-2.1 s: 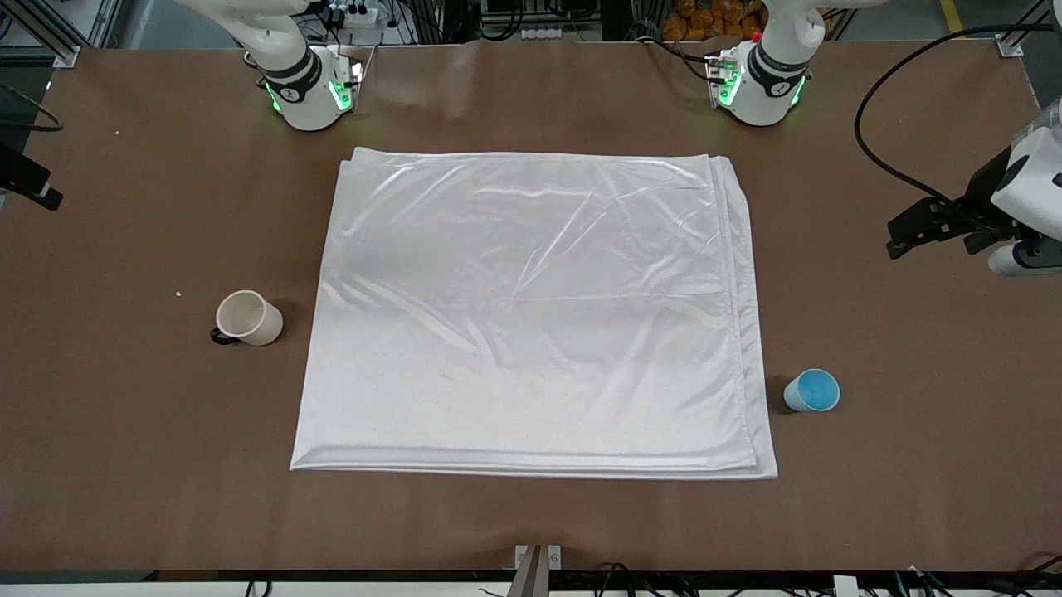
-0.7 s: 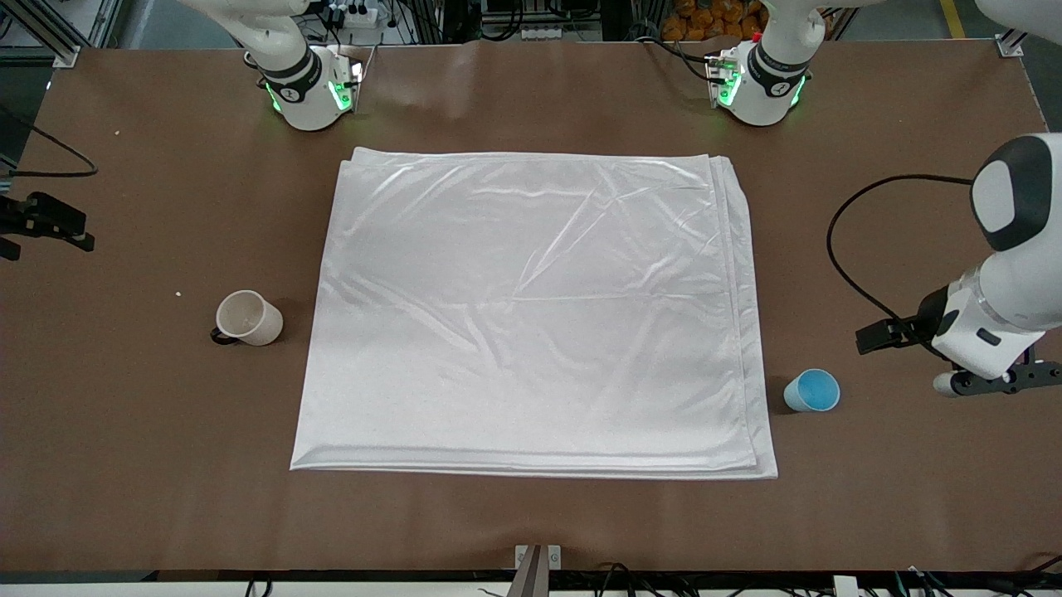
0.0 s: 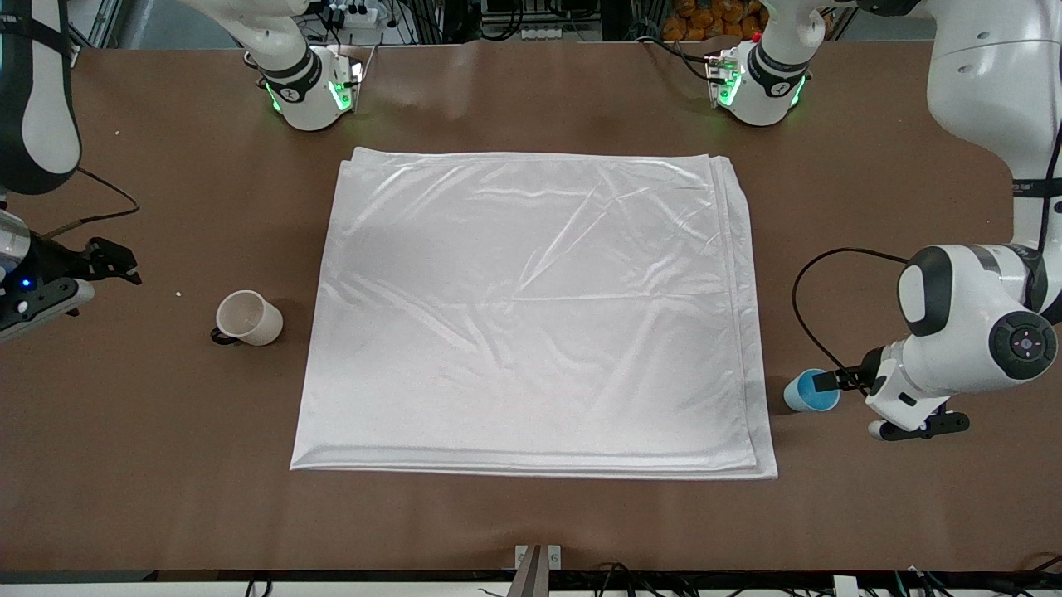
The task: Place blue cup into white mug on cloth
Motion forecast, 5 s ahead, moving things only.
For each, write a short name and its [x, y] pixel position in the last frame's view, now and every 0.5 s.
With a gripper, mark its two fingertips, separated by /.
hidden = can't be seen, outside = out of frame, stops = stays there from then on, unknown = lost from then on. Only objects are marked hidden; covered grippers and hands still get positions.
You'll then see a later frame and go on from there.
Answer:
blue cup: [811, 391] [811, 391] [811, 391] [811, 391] [811, 391] [811, 391] [819, 388] [829, 384] stops
robot's left gripper: [819, 385]/[867, 378] [814, 385]/[859, 377] [808, 389]/[853, 381] [807, 392]/[840, 386] [816, 390]/[818, 389] [817, 392]/[819, 392] [822, 393]/[824, 393] [843, 393]/[845, 393] [846, 382]/[849, 382] stops
robot's right gripper: [78, 309]/[136, 280] [117, 338]/[159, 297] [154, 358]/[174, 310] [175, 370]/[179, 323] [188, 374]/[180, 330] [203, 368]/[192, 328] [209, 358]/[196, 320] [222, 355]/[208, 318] [223, 355]/[209, 320] [224, 348]/[216, 329] [228, 345]/[225, 338]

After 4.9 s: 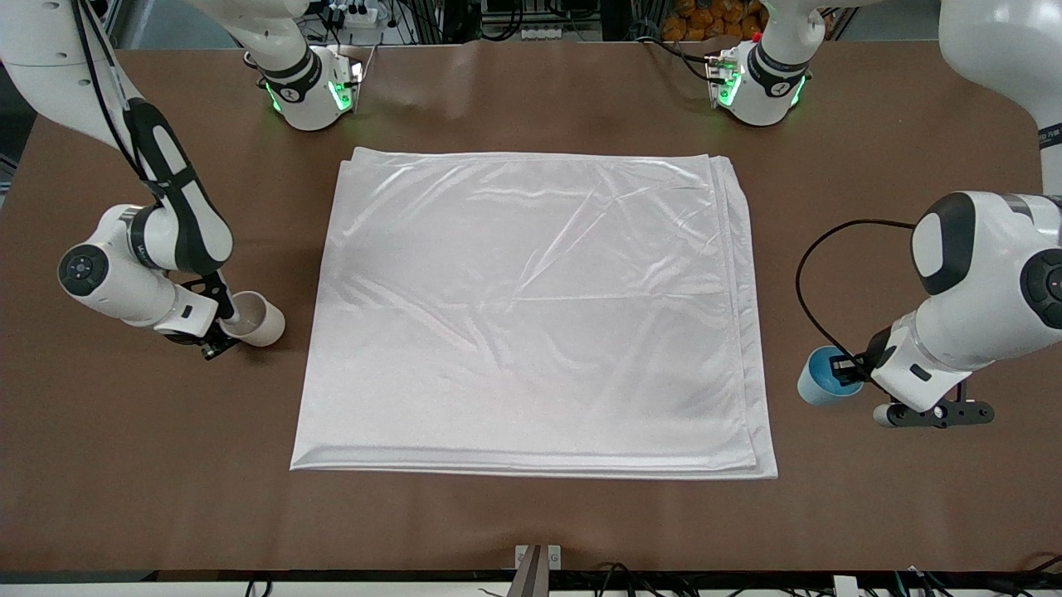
white mug with black handle: [252, 320] [283, 319] [314, 319] [365, 308] [420, 292] [463, 286] [502, 283] stops
blue cup: [828, 376] [826, 373] [824, 370] [821, 367] [819, 360] [807, 354] [794, 349] [776, 339] [756, 328] [737, 317] [634, 267]
robot's left gripper: [842, 380]/[844, 380] [838, 375]/[840, 375] [838, 374]/[840, 374] [836, 374]/[838, 374] [838, 366]/[840, 366] [837, 362]/[839, 362] [806, 356]/[809, 356] [801, 355]/[803, 356] [794, 354]/[797, 354] [752, 325]/[755, 326] [650, 277]/[652, 278]
robot's right gripper: [228, 344]/[225, 337] [232, 345]/[230, 338] [279, 342]/[278, 333] [337, 327]/[336, 319] [387, 308]/[387, 300] [435, 286]/[436, 278] [468, 283]/[469, 274] [478, 289]/[480, 276] [472, 298]/[477, 270] [404, 295]/[422, 250] [261, 266]/[300, 219]

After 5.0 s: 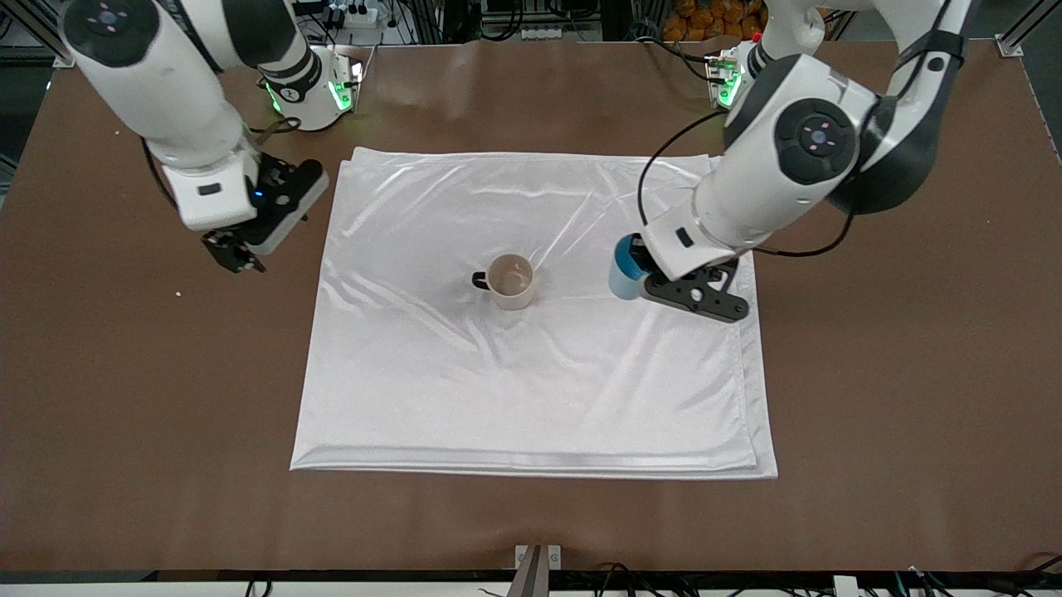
blue cup: [634, 267] [552, 250] hidden hidden hidden hidden [513, 280] stops
robot's left gripper: [650, 277]/[652, 278] [567, 253]/[569, 253] [530, 263]/[532, 263] [523, 267]/[525, 268] [522, 274]/[524, 275] [515, 274]/[516, 275] [503, 273]/[531, 282] [495, 277]/[542, 291] [533, 293]/[588, 305] [631, 328]/[692, 330] [738, 349]/[799, 338]
robot's right gripper: [261, 266]/[300, 219] [106, 250]/[168, 212] [66, 246]/[136, 223] [60, 240]/[132, 229] [42, 230]/[112, 233] [35, 233]/[100, 240] [30, 237]/[93, 245] [39, 238]/[103, 246] [30, 237]/[93, 246] [33, 240]/[96, 248] [54, 249]/[120, 254]

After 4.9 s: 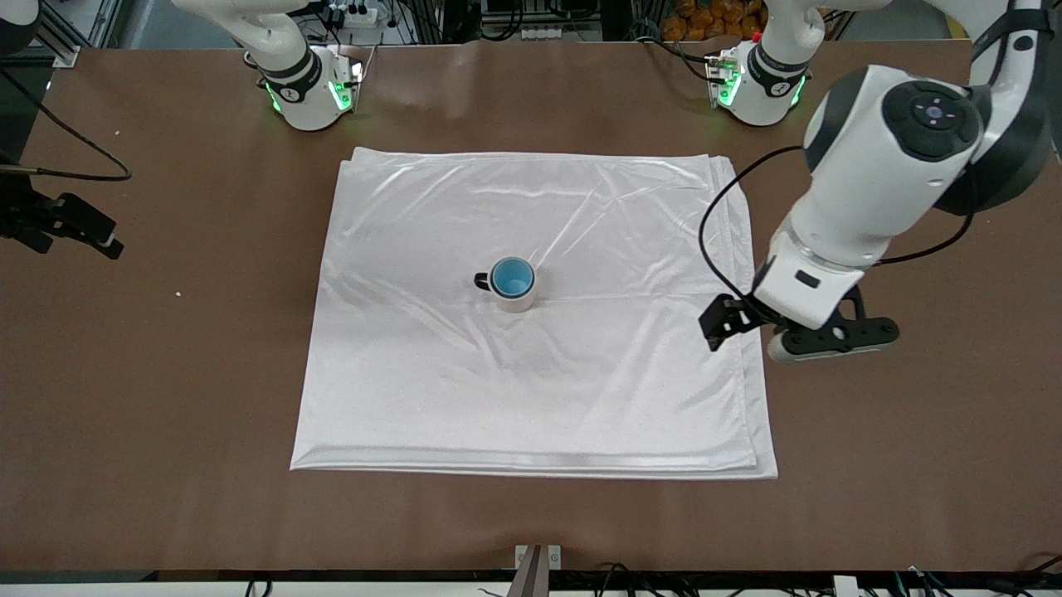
robot's left gripper: [713, 346]/[774, 338] [829, 353]/[889, 337] [849, 328]/[912, 313] [854, 304]/[920, 292] [856, 291]/[924, 280] [868, 280]/[937, 268] [875, 277]/[945, 267] stops

